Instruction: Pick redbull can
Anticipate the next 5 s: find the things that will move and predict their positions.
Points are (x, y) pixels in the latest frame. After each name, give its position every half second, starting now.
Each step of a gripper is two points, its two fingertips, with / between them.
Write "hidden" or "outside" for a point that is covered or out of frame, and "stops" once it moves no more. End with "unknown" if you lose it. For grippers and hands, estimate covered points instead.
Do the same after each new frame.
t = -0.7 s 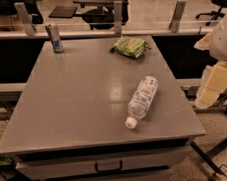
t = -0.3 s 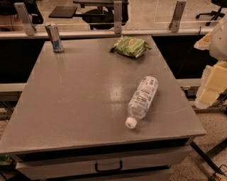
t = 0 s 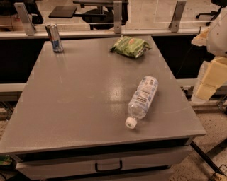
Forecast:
robot gripper: (197, 101)/(193, 42) (178, 87)/(178, 33) (156, 74)/(161, 29) (133, 62)/(142, 26) (109, 53)/(121, 23) (93, 49)/(106, 24) (79, 48)/(92, 26) (68, 49)/(81, 28) (63, 49)/(77, 29) (63, 46)/(76, 28) (60, 43)/(74, 27)

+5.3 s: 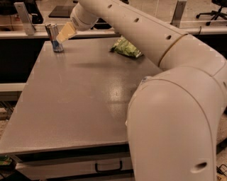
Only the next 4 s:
silver and blue Red Bull can: (54, 38) (54, 38) (54, 38) (54, 38) (54, 38) (54, 38) (54, 38) (53, 35) (48, 29)
robot gripper: (59, 41)/(72, 26) (51, 41)/(66, 26) (46, 40)/(61, 25) (44, 40)/(59, 26) (41, 40)/(57, 26) (41, 39)/(57, 26) (46, 35)/(53, 29) (44, 31)/(51, 26) (39, 24)/(46, 19)

